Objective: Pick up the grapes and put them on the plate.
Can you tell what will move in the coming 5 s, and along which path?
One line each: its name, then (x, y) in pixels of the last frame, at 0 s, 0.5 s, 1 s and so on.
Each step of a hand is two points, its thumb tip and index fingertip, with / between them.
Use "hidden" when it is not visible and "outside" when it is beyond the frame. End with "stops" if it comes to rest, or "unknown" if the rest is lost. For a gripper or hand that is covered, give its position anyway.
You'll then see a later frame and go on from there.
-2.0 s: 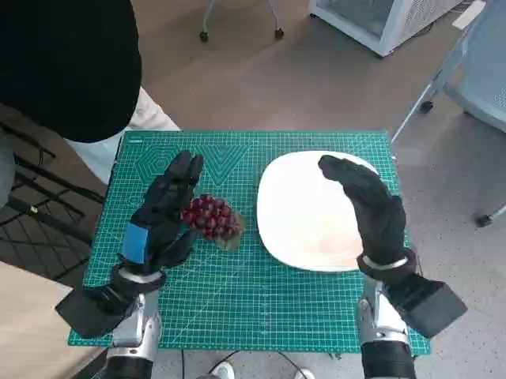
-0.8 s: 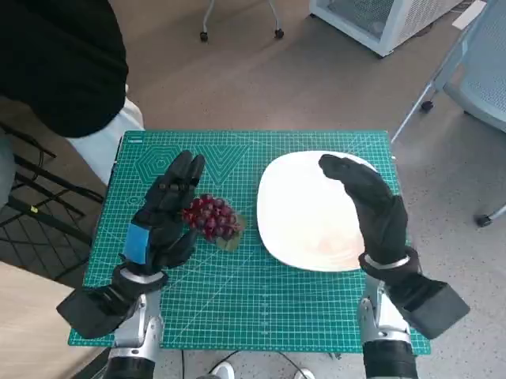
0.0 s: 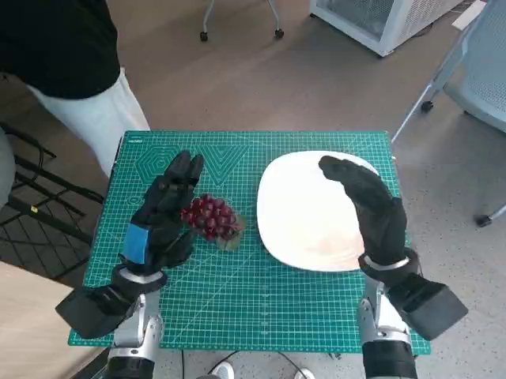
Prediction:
left black-gloved robot hand: (195, 231)/(199, 157) (195, 231)/(199, 156) (211, 240)/(195, 156) (211, 240)/(202, 161) (212, 241)/(209, 166) (213, 241)/(217, 169) (214, 235)/(219, 172) (215, 232)/(221, 177) (216, 230)/(222, 180) (216, 227)/(223, 182) (216, 225)/(224, 185)
right black-gloved robot hand: (398, 199)/(322, 162) (396, 200)/(321, 163) (398, 200)/(323, 162) (402, 199)/(327, 160) (407, 198)/(331, 158) stops
human hand on the left: outside (24, 61)/(20, 72) (22, 68)/(19, 79) (39, 70)/(39, 79) (56, 71)/(60, 80) (71, 73)/(77, 80) (83, 77)/(90, 84) (95, 78)/(99, 86) (98, 79)/(101, 87) (101, 80)/(104, 87) (103, 80)/(105, 88)

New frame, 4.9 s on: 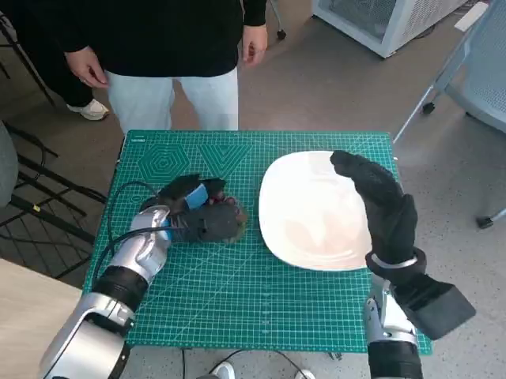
bunch of red grapes: (210, 217) (211, 208) (211, 208) (211, 208) (211, 209) (211, 202) (212, 194) (213, 191) (249, 190) (297, 188) (315, 188)
left black-gloved robot hand: (217, 226)/(224, 185) (215, 220)/(226, 186) (215, 220)/(227, 188) (215, 220)/(228, 190) (216, 220)/(228, 192) (216, 213)/(230, 183) (216, 205)/(232, 172) (217, 202)/(235, 168) (252, 200)/(269, 166) (300, 198)/(318, 162) (320, 198)/(344, 165)
right black-gloved robot hand: (409, 196)/(333, 157) (410, 195)/(335, 156) (412, 195)/(336, 156) (414, 197)/(337, 156) (418, 197)/(342, 155) (421, 197)/(345, 154) (423, 196)/(346, 154) (424, 196)/(347, 154) (428, 197)/(350, 153) (440, 199)/(360, 152) (449, 204)/(367, 154)

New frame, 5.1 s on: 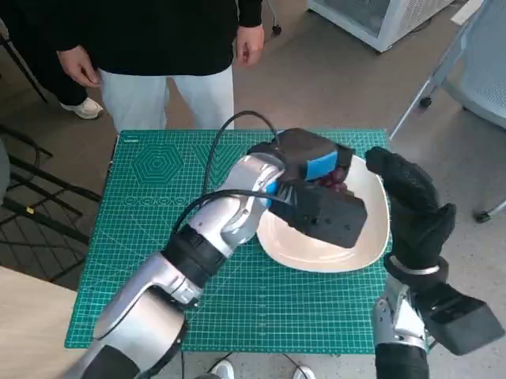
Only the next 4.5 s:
bunch of red grapes: (318, 188) (320, 194) (320, 208) (326, 224) stops
left black-gloved robot hand: (323, 197)/(349, 166) (325, 203)/(349, 170) (328, 208)/(355, 170) (331, 212)/(361, 167) (315, 200)/(347, 146) (281, 189)/(299, 125) (236, 189)/(230, 127) (209, 196)/(197, 136) (187, 205)/(174, 145) (194, 207)/(183, 148)
right black-gloved robot hand: (451, 205)/(368, 154) (455, 208)/(372, 156) (455, 207)/(372, 155) (454, 208)/(372, 156) (449, 208)/(368, 158) (444, 206)/(363, 157) (440, 201)/(358, 152) (436, 198)/(354, 151) (432, 197)/(350, 151) (431, 195)/(349, 150)
human hand on the left: (97, 81)/(100, 88) (100, 81)/(103, 88) (99, 79)/(102, 86) (94, 75)/(96, 81) (84, 66)/(85, 75) outside outside outside outside outside
human hand on the right: (240, 60)/(244, 67) (241, 61)/(246, 67) (235, 60)/(239, 67) (221, 63)/(226, 72) (134, 43)/(145, 65) outside outside outside outside outside

